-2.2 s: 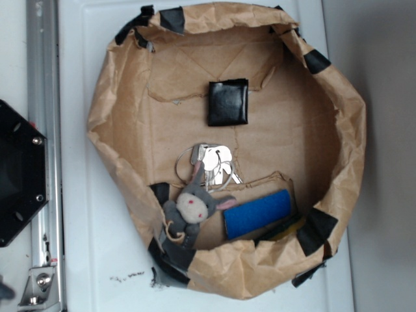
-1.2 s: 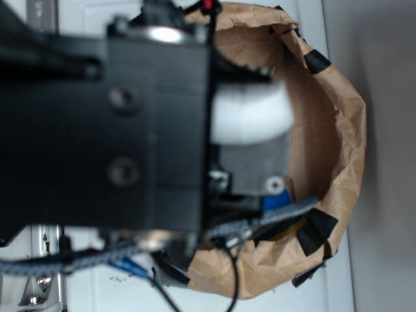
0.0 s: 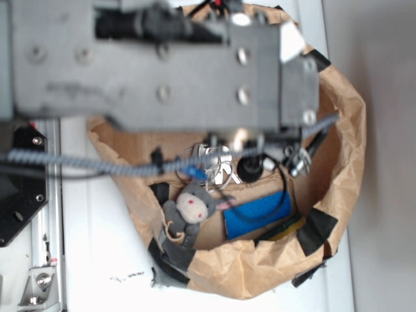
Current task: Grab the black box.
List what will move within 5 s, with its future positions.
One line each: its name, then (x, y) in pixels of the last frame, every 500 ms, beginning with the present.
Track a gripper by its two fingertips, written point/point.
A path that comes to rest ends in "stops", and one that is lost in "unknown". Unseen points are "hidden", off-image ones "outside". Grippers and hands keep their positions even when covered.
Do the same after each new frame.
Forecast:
robot gripper: (255, 75)/(244, 146) (254, 55)/(245, 122) (239, 52)/(234, 114) (236, 52)/(232, 111) (238, 57)/(233, 116) (235, 72)/(229, 132) (230, 86)/(222, 146) (221, 90)/(210, 151) (220, 70)/(209, 131) (232, 55)/(220, 113) (233, 76)/(220, 135)

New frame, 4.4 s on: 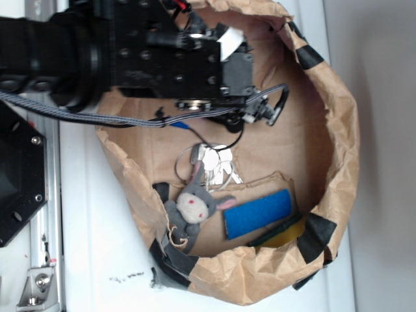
black box: (228, 105) (228, 105) (228, 105) (228, 105) (228, 105) hidden hidden hidden (194, 104) hidden hidden
robot gripper: (231, 51)/(220, 109) (232, 72)/(220, 131) (234, 92)/(220, 152) (236, 103)/(222, 164) (238, 91)/(225, 153) (240, 64)/(227, 125) (239, 70)/(227, 127) (213, 79)/(212, 129) (210, 76)/(219, 123) (255, 71)/(267, 118) (296, 72)/(314, 117)

